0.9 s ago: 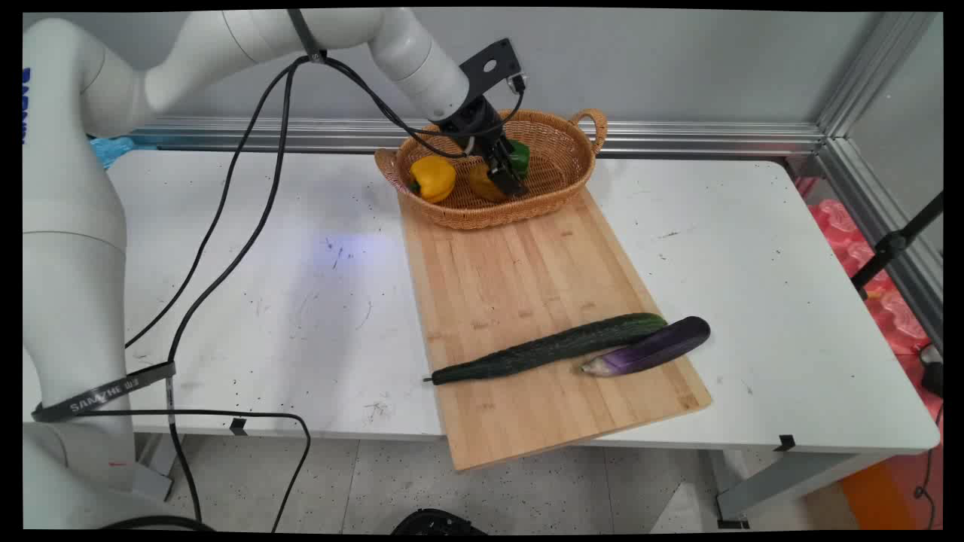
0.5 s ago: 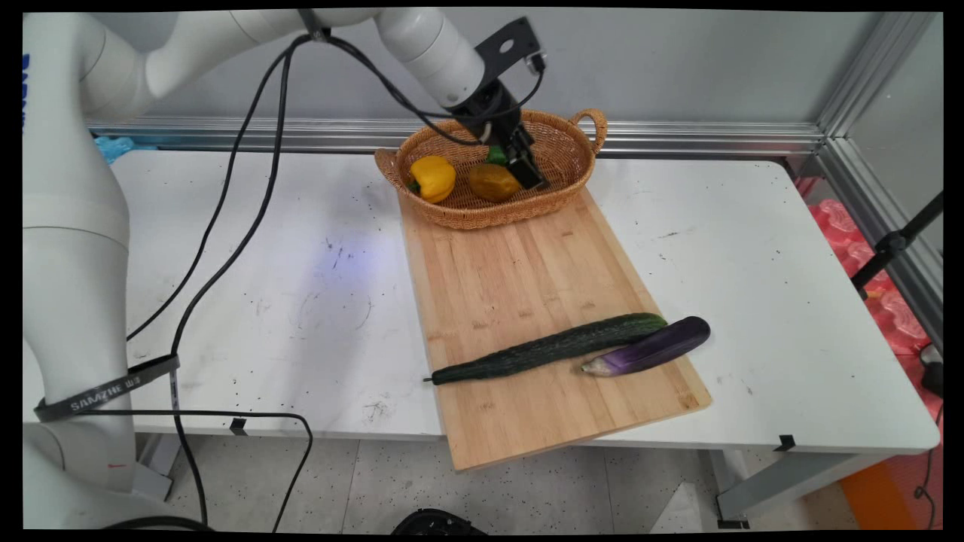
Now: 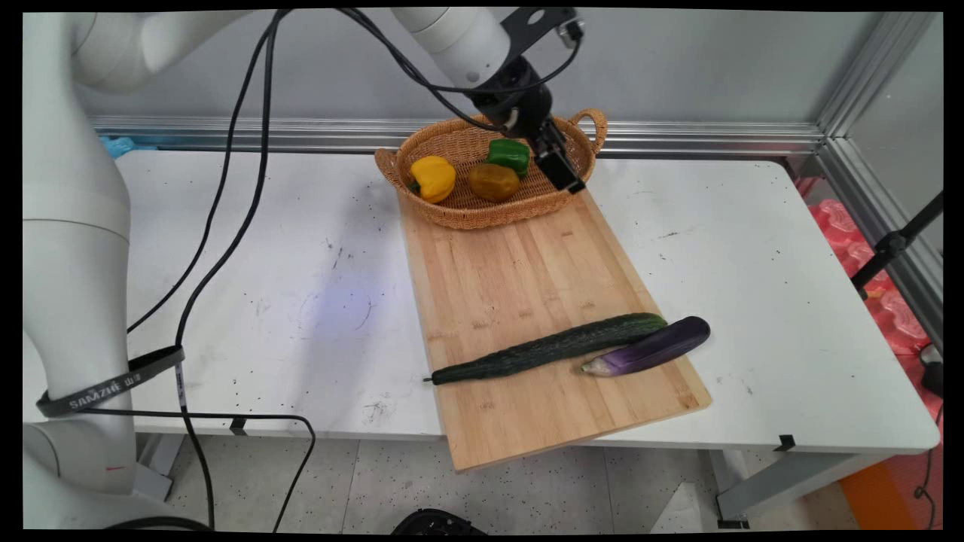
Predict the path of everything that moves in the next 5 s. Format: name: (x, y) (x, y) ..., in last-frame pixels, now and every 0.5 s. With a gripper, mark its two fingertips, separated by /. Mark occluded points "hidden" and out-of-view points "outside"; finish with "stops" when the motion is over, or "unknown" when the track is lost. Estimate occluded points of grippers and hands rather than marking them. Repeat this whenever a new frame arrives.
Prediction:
dark green cucumber: (551, 346) (551, 346) (551, 346) (551, 346) (551, 346) (551, 346) (552, 345) (556, 327) (561, 297) (566, 267) (570, 203)
black robot gripper: (575, 188)/(557, 166) (595, 238)/(578, 208) (574, 291)/(558, 259) (549, 344)/(534, 310) (531, 375)/(517, 339) (523, 385)/(509, 347) (517, 374)/(509, 350) (519, 351)/(512, 333) (524, 320)/(517, 303) (530, 290)/(522, 273) (533, 223)/(526, 208)

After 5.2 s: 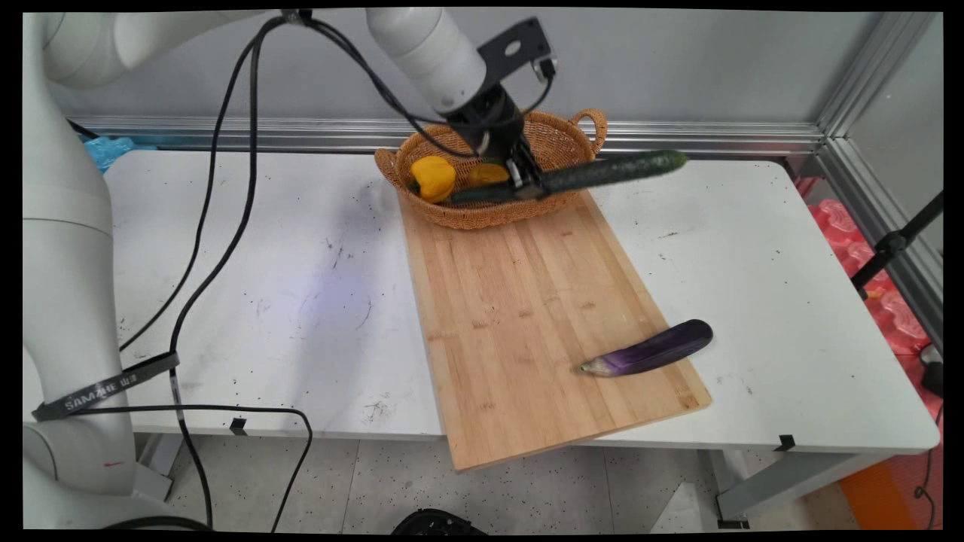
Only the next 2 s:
dark green cucumber: (571, 176) (563, 153) (556, 130) (549, 122) (542, 127)
black robot gripper: (535, 196)/(527, 181) (527, 171)/(520, 156) (518, 146)/(513, 132) (511, 137)/(507, 124) (505, 142)/(498, 126)

